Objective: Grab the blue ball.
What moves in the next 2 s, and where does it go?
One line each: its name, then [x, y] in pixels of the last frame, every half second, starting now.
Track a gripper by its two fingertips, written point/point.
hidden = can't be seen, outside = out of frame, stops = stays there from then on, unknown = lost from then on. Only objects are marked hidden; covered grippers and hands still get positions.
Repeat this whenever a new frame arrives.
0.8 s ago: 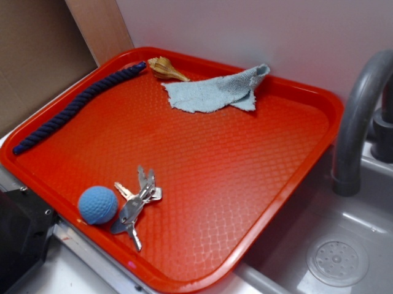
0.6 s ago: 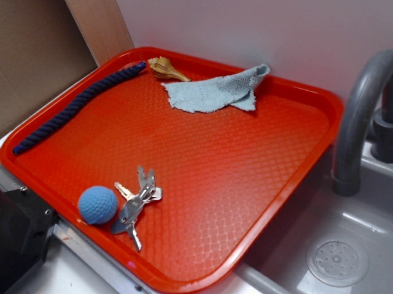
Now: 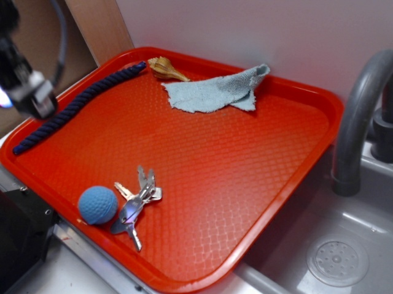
blue dimpled ball: [98, 205] [104, 206] [104, 199] [83, 156] [44, 75]
robot's right gripper: [15, 97]/[48, 107] [78, 196]/[99, 213] [108, 203]/[119, 224] [88, 144]/[101, 158] [14, 39]/[36, 43]

